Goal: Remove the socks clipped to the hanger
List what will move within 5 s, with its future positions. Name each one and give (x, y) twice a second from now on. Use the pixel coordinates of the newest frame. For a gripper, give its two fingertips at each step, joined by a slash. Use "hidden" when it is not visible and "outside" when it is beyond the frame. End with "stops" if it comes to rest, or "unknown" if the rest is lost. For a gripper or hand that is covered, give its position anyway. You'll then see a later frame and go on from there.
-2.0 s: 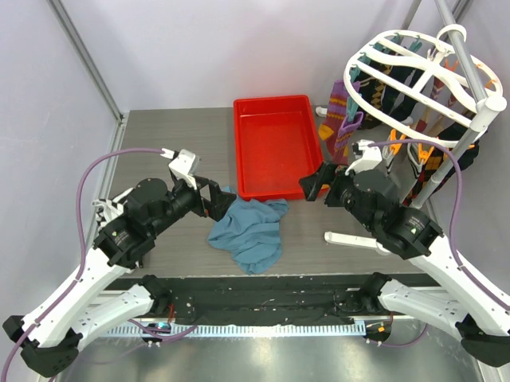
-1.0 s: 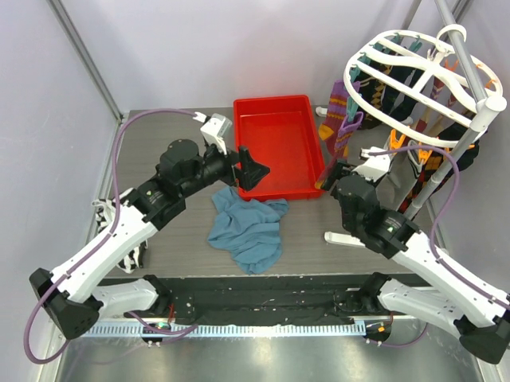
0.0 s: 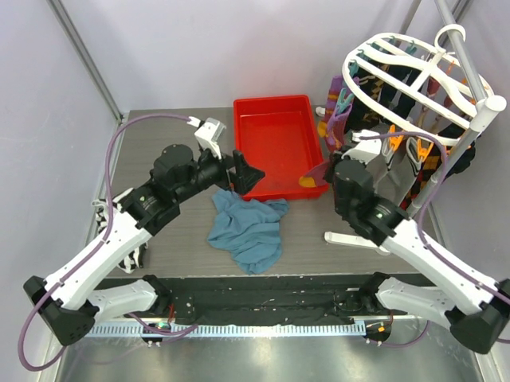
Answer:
purple striped sock: (329, 153) (325, 160) (324, 163) (324, 164) (324, 165) (320, 184) (321, 203) (310, 193) (284, 169) (271, 162) (271, 162)
purple striped sock: (332, 111) (333, 114) (335, 116) (335, 116) (335, 117) (335, 115) (336, 117) (338, 121) (341, 124) (340, 130) (341, 130)
black sock with striped cuff: (368, 98) (365, 99) (365, 96) (363, 99) (364, 98) (363, 96) (363, 98) (359, 101) (354, 103) stops
black sock with striped cuff: (387, 90) (386, 90) (387, 89) (385, 90) (385, 90) (384, 88) (384, 90) (377, 93) (367, 96) (363, 99) (363, 99)
robot's left gripper: (239, 161)/(264, 172) (268, 112)/(294, 123) (300, 99)/(324, 110) (326, 92)/(349, 103) (340, 96)/(358, 104) (353, 99)/(354, 100) (330, 113)/(352, 121) (274, 116)/(302, 126) (211, 155)/(241, 165) (193, 169)/(224, 179) (195, 170)/(225, 180)
robot's right gripper: (335, 155)/(335, 155) (327, 168)/(327, 168) (325, 173)/(325, 173) (324, 174)/(324, 174) (326, 176)/(326, 176) (328, 182)/(328, 182) (329, 194)/(329, 194) (317, 187)/(317, 187) (290, 144)/(290, 144) (277, 138)/(295, 137) (309, 136)/(329, 139)

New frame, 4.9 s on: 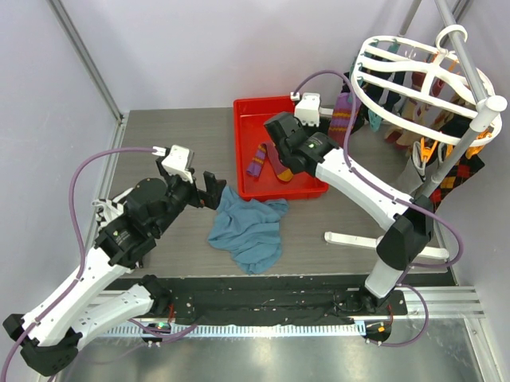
purple striped sock: (340, 130) (345, 130) (349, 136) (351, 145) (353, 152) (354, 155) (357, 157) (362, 158) (364, 161) stops
black sock with striped cuff: (354, 105) (352, 106) (347, 110) (343, 116) (341, 127) (343, 132) (344, 134) stops
black sock with striped cuff: (363, 99) (361, 99) (354, 103) (348, 107) (345, 115) (342, 122) (342, 124) (343, 124) (342, 128) stops
robot's left gripper: (195, 170)/(225, 180) (195, 170)/(225, 180) (200, 162)/(231, 171) (236, 129)/(265, 136) (280, 103)/(307, 110) (319, 104)/(344, 113) (326, 117)/(350, 130) (311, 147)/(332, 163) (337, 104)/(359, 118) (361, 111)/(381, 117) (372, 109)/(387, 114)
robot's right gripper: (305, 137)/(325, 140) (331, 131)/(351, 136) (345, 142)/(346, 143) (349, 150)/(350, 150) (345, 156)/(347, 156) (345, 158)/(347, 158) (348, 159)/(349, 159) (354, 160)/(355, 160) (353, 165)/(354, 165) (352, 168)/(354, 168) (348, 169)/(349, 169)

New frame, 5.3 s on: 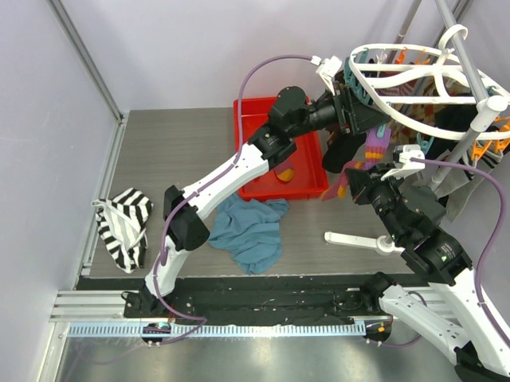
purple striped sock: (361, 163) (361, 163) (361, 164) (360, 173) (358, 184) (344, 180) (307, 160) (281, 155) stops
black sock with striped cuff: (347, 137) (347, 138) (346, 137) (347, 137) (348, 135) (349, 129) (351, 123) (353, 122) (351, 121) (351, 123) (349, 127)
black sock with striped cuff: (342, 130) (342, 131) (342, 130) (341, 130) (341, 128) (342, 122) (344, 116) (345, 116) (346, 115) (346, 116) (343, 119)
robot's left gripper: (377, 111)/(389, 116) (379, 111)/(391, 117) (384, 114)/(392, 118) (387, 112)/(388, 113) (380, 108)/(387, 110) (335, 125)/(351, 125) (233, 115)/(261, 117) (197, 149)/(227, 157) (193, 157)/(224, 164) stops
robot's right gripper: (347, 168)/(349, 168) (347, 168)/(348, 168) (347, 168)/(348, 168) (348, 170)/(349, 170) (350, 184)/(351, 183) (344, 181)/(345, 181) (299, 144)/(300, 144) (274, 136)/(293, 135) (309, 126)/(329, 129) (333, 122)/(352, 126) (347, 127)/(347, 127)

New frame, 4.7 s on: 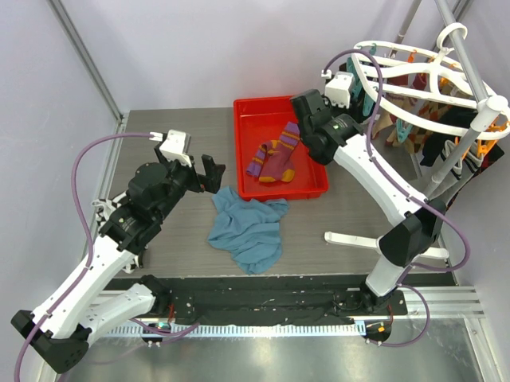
black sock with striped cuff: (351, 123) (348, 129) (349, 142) (352, 150) (356, 157) (356, 159) (355, 159) (355, 159) (355, 160) (351, 174) (353, 189)
black sock with striped cuff: (346, 116) (342, 121) (337, 129) (345, 135) stops
robot's left gripper: (193, 157)/(224, 165) (195, 158)/(225, 165) (217, 145)/(245, 153) (257, 108)/(281, 113) (296, 109)/(317, 113) (328, 94)/(348, 99) (348, 97)/(366, 102) (364, 100)/(380, 104) (373, 103)/(378, 104) (376, 99)/(377, 99) (363, 110)/(375, 111)
robot's right gripper: (343, 120)/(356, 123) (347, 131)/(348, 131) (351, 138)/(351, 138) (358, 146)/(358, 146) (361, 150)/(361, 150) (360, 150)/(360, 150) (358, 151)/(358, 151) (356, 151)/(356, 151) (354, 151)/(355, 151) (355, 162)/(355, 162) (357, 179)/(358, 179)

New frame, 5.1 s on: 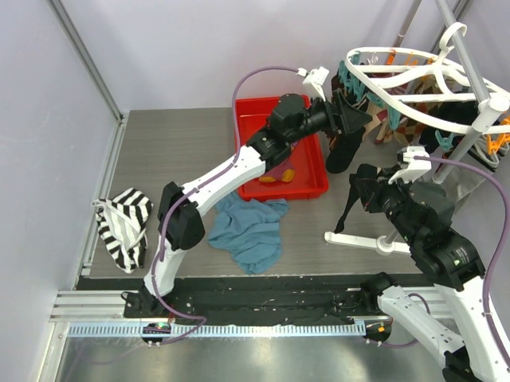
black sock with striped cuff: (354, 193) (345, 186) (302, 152) (273, 160) stops
black sock with striped cuff: (347, 137) (340, 131) (345, 131) (348, 120) (348, 118) (348, 118) (347, 120) (347, 134) (344, 144) (347, 146) (351, 148)
robot's left gripper: (355, 115)/(370, 116) (308, 109)/(332, 113) (216, 131)/(246, 135) (192, 154)/(223, 159) (192, 155)/(223, 160) (193, 155)/(224, 161) (194, 155)/(225, 161) (220, 137)/(249, 143) (266, 98)/(292, 101) (305, 92)/(329, 96) (320, 103)/(343, 108)
robot's right gripper: (357, 180)/(359, 180) (345, 169)/(347, 169) (297, 131)/(299, 130) (272, 120)/(290, 118) (302, 121)/(321, 121) (325, 118)/(344, 120) (345, 125)/(346, 125) (351, 131)/(351, 131) (348, 141)/(348, 141) (353, 143)/(353, 143) (357, 144)/(357, 144)

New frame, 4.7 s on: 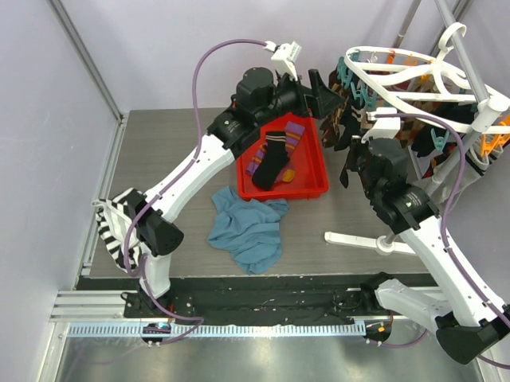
black sock with striped cuff: (350, 147) (353, 149) (357, 152) (359, 153) (357, 152) (352, 152) (345, 154) (343, 153) stops
robot's left gripper: (319, 94)/(343, 98) (317, 110)/(340, 114) (320, 105)/(343, 110) (320, 146)/(339, 156) (342, 154)/(360, 166) (353, 161)/(353, 162) (338, 170)/(339, 170) (339, 167)/(339, 168) stops
robot's right gripper: (355, 144)/(355, 144) (360, 146)/(360, 146) (363, 150)/(363, 150) (367, 147)/(367, 147) (365, 145)/(365, 145) (361, 145)/(367, 146) (365, 111)/(384, 118) (352, 91)/(370, 97) (346, 92)/(365, 96) (345, 90)/(363, 94) (349, 91)/(369, 95)

